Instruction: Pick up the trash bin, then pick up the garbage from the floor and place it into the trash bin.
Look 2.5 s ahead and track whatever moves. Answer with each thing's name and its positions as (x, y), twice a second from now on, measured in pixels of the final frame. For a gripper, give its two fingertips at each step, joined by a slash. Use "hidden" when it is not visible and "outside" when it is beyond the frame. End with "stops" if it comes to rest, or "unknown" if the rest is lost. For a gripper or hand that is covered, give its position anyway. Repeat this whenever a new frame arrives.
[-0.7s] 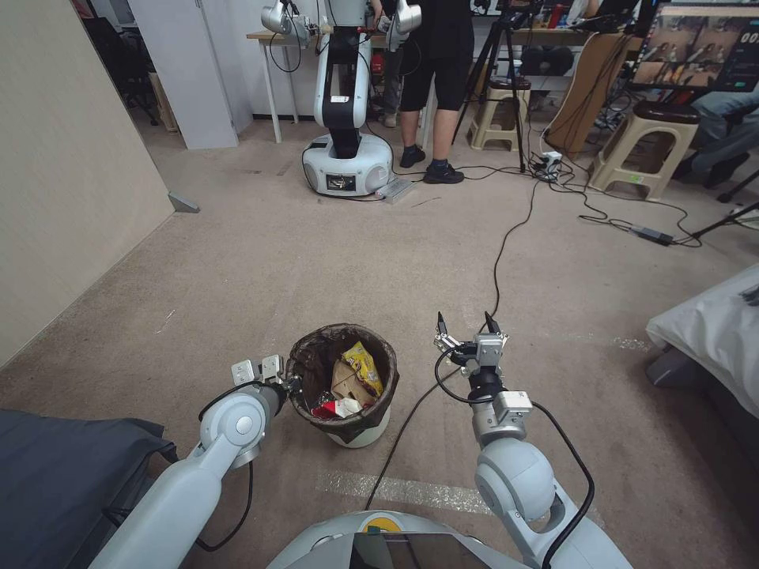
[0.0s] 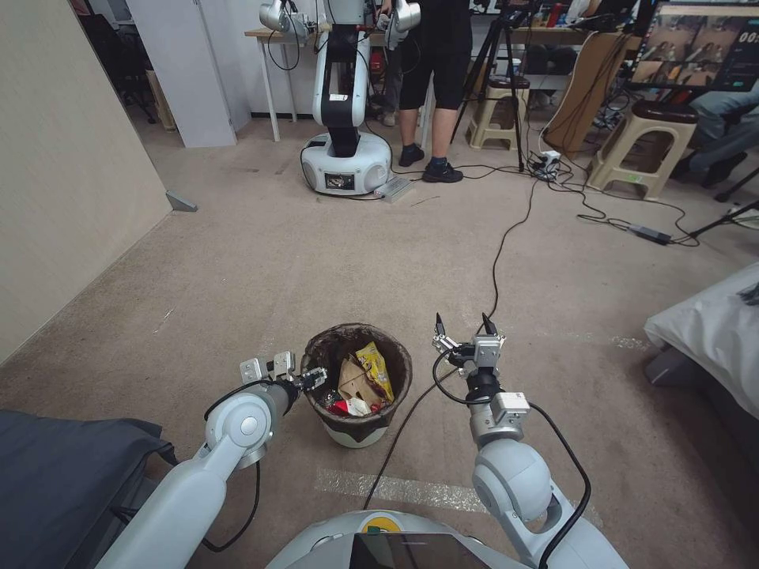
robot's left gripper: (307, 376)/(329, 368) (304, 360)/(340, 349) (247, 317)/(293, 310) (219, 321)/(271, 316) (226, 337)/(277, 333) (238, 343)/(288, 339)
robot's right gripper: (482, 315)/(438, 315) (479, 318)/(436, 318) (498, 316)/(450, 312) (528, 317)/(476, 310) (554, 316)/(498, 308) (573, 316)/(514, 307)

